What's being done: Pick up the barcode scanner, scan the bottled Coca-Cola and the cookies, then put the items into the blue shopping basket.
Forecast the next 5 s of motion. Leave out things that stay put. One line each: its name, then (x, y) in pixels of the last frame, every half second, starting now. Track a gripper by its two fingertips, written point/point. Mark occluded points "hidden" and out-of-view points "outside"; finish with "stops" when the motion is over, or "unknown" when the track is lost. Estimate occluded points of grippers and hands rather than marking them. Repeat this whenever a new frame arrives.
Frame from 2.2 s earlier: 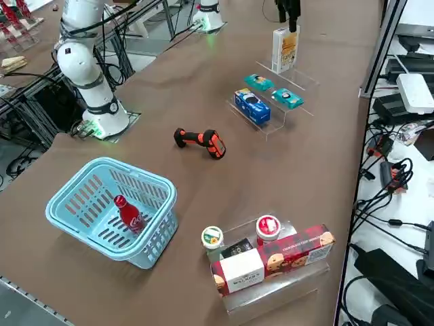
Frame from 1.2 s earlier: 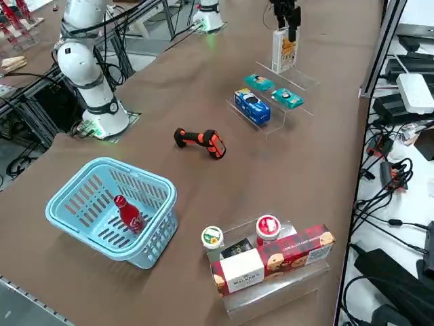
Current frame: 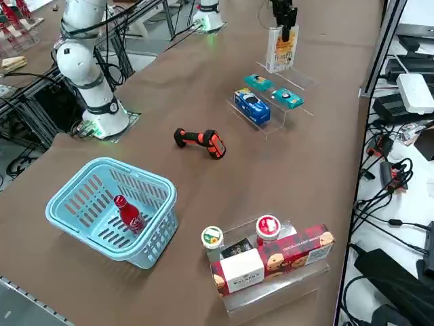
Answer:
white and orange cookie box: (282, 49) (252, 62) (222, 74) (184, 103) (142, 137) (120, 154) (105, 165) (93, 171) (94, 178) (97, 182) (100, 186)
gripper: (286, 40)/(282, 36) (267, 33)/(261, 28) (231, 59)/(225, 52) (180, 95)/(173, 86) (139, 131)/(132, 121) (116, 159)/(110, 149) (101, 160)/(96, 150) (88, 168)/(83, 159) (90, 176)/(85, 168) (94, 180)/(90, 172) (96, 184)/(92, 176)

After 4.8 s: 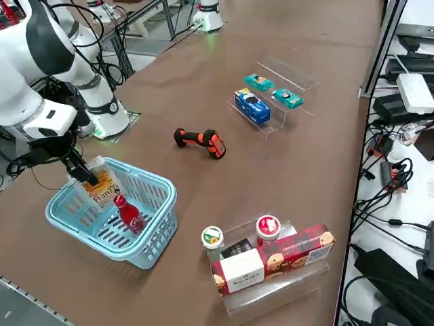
white and orange cookie box: (98, 184) (101, 188) (104, 191) (107, 194) (110, 197) (114, 200) stops
gripper: (94, 182)/(90, 174) (99, 186)/(94, 178) (101, 190)/(97, 182) (105, 192)/(100, 183) (111, 195)/(106, 186) (113, 198)/(106, 184) (115, 200)/(104, 179) (119, 184)/(107, 162) (130, 162)/(115, 140) (164, 104)/(145, 86) (186, 62)/(170, 43)

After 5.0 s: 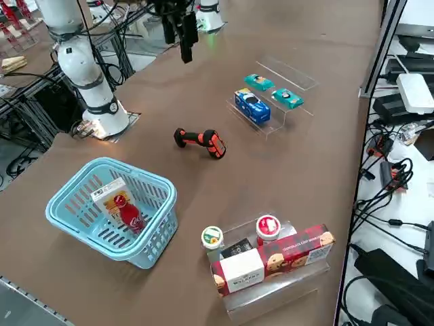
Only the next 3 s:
gripper: (186, 62)/(170, 43) (186, 48)/(174, 29) (193, 23)/(186, 6) (195, 7)/outside (189, 5)/outside (194, 24)/(209, 11) (201, 44)/(216, 31)

